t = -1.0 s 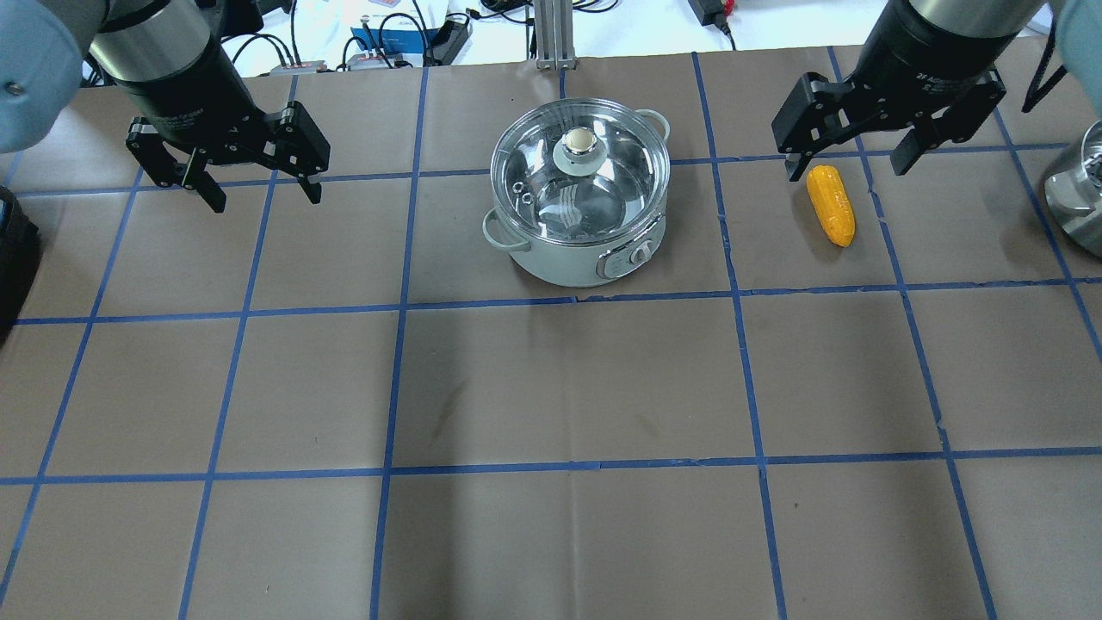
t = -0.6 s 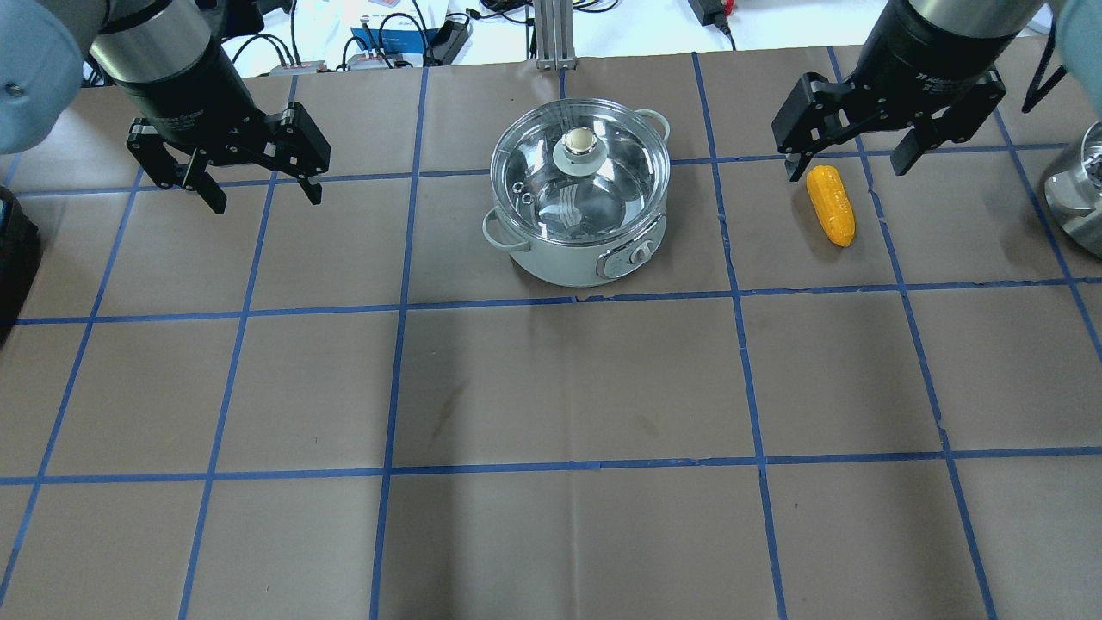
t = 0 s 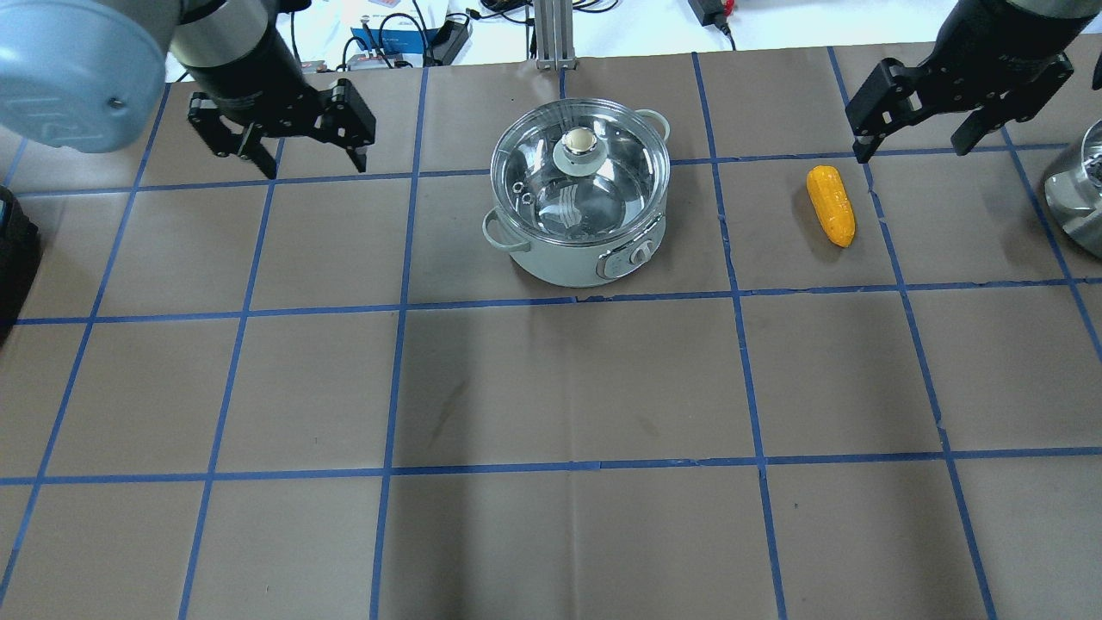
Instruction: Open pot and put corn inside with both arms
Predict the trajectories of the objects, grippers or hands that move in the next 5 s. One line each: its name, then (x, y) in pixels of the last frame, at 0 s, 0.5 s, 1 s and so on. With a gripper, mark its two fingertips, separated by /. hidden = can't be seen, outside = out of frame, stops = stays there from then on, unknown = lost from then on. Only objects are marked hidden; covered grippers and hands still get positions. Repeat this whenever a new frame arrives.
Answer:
glass pot lid: (580, 171) (580, 171) (580, 171) (580, 171) (581, 168) (582, 155) (465, 114) (394, 143) (339, 184) (321, 220) (327, 231)
yellow corn cob: (830, 205) (830, 205) (833, 205) (835, 205) (843, 201) (872, 178) (823, 156) (728, 165) (630, 179) (581, 193) (579, 196)
robot's left gripper: (279, 174)/(361, 167) (435, 118)/(508, 107) (510, 127)/(577, 110) (544, 146)/(608, 127) (555, 156)/(610, 140) (556, 131)/(592, 121) (397, 89)/(435, 84) (299, 160)/(332, 157) (292, 190)/(322, 187) (288, 196)/(321, 192) (267, 183)/(326, 176)
robot's right gripper: (858, 156)/(949, 149) (855, 161)/(926, 154) (819, 180)/(876, 173) (811, 202)/(855, 198) (826, 194)/(850, 192) (861, 159)/(890, 157) (766, 141)/(797, 139) (606, 146)/(634, 145) (570, 169)/(596, 167) (569, 185)/(593, 183) (564, 183)/(601, 179)

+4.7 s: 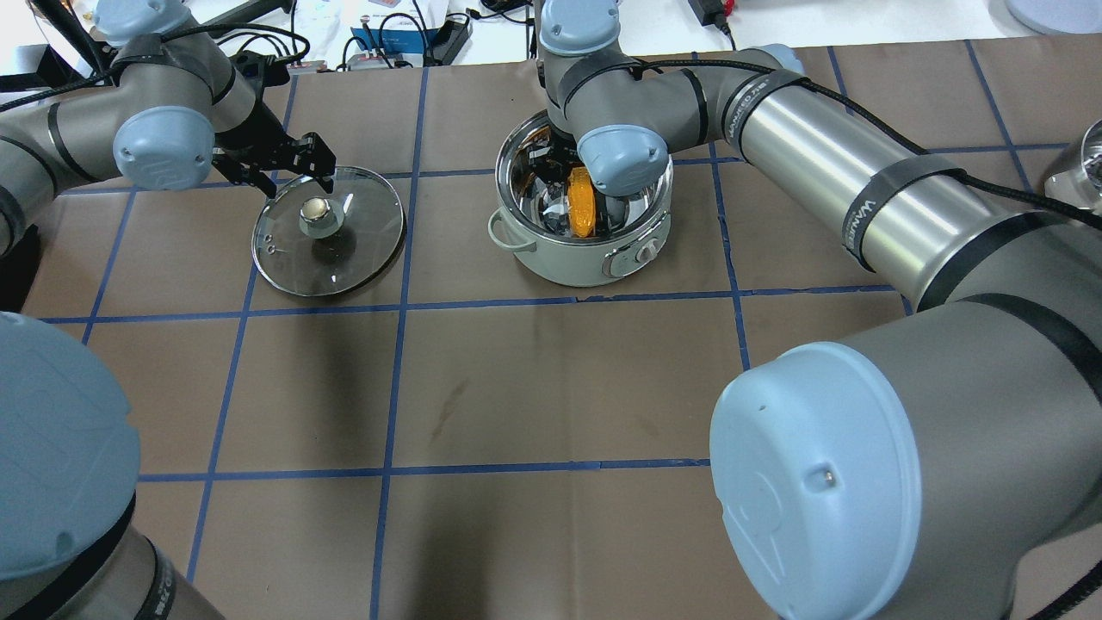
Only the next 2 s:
robot's left gripper: (278, 194)/(326, 189) (263, 176)/(325, 165) (255, 173)/(330, 161) (278, 180)/(356, 172) (277, 182)/(356, 175)
robot's right gripper: (569, 190)/(593, 187) (562, 168)/(611, 164) (639, 124)/(712, 123) (724, 193)/(805, 196) (724, 195)/(816, 198)

